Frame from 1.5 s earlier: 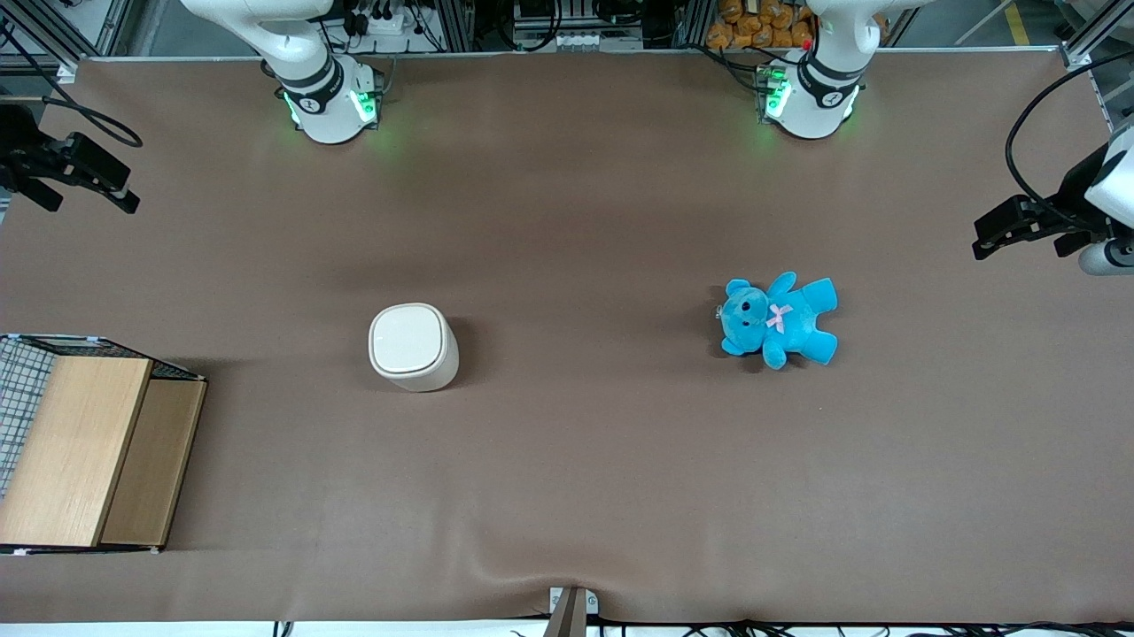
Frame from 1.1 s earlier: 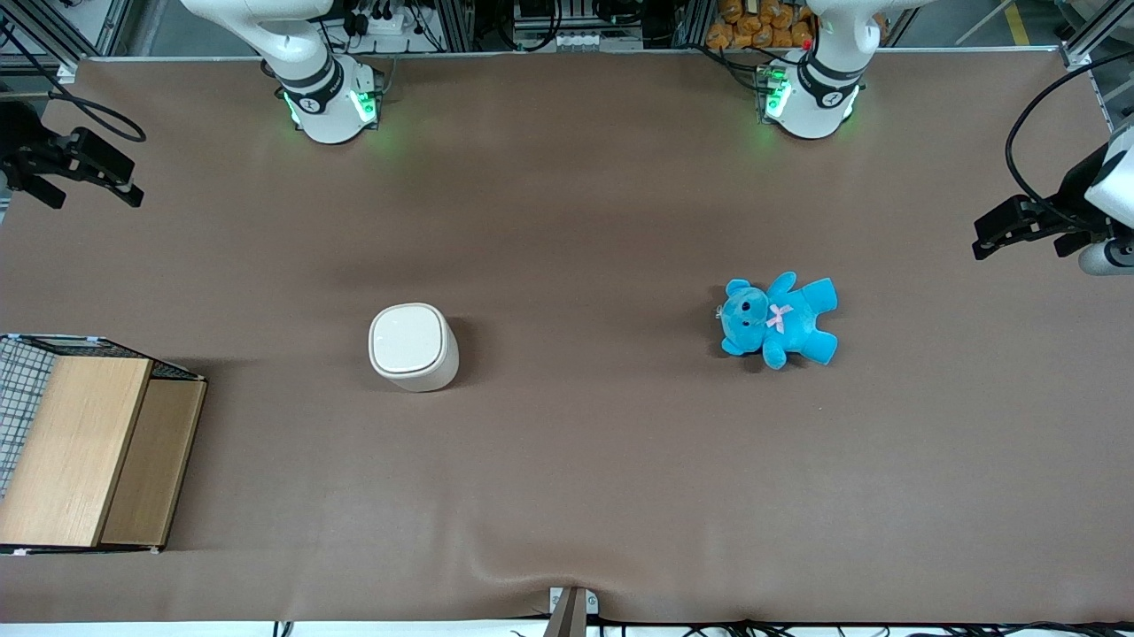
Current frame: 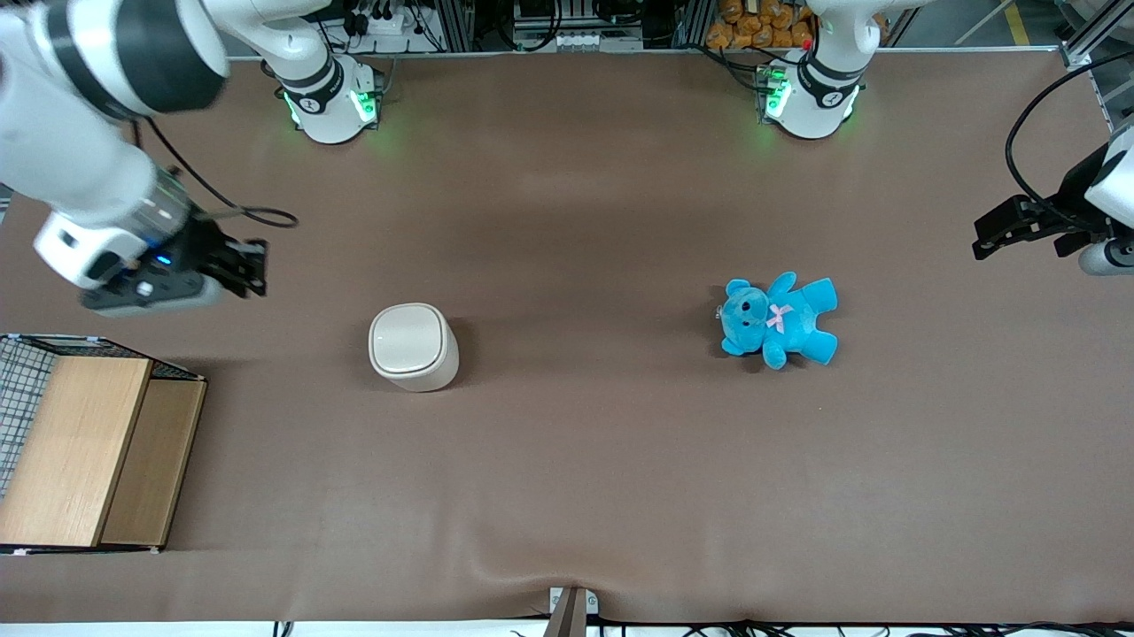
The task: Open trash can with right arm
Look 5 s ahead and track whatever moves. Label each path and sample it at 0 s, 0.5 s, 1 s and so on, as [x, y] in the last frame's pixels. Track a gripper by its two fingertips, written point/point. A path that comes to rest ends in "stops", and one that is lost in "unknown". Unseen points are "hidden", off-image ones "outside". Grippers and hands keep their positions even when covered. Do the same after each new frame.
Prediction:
gripper: [245, 292]/[264, 289] [317, 335]/[318, 335] [341, 346]/[341, 346] [353, 352]/[353, 352] [374, 349]/[374, 349] [374, 354]/[375, 354] [375, 355]/[375, 355] [374, 356]/[375, 355] [373, 357]/[374, 357] [368, 356]/[374, 356] [329, 347]/[368, 347]

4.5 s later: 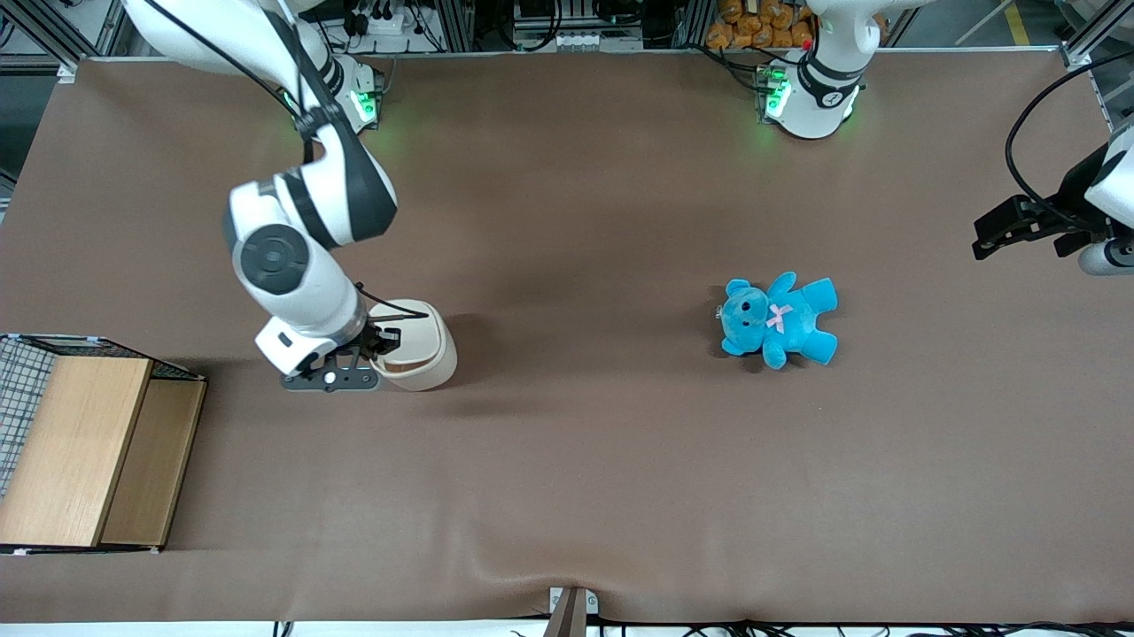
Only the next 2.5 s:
gripper: [369, 355]/[374, 355] [322, 347]/[364, 348] [144, 285]/[215, 290] [85, 233]/[157, 234] [75, 219]/[145, 218] [69, 216]/[140, 215]

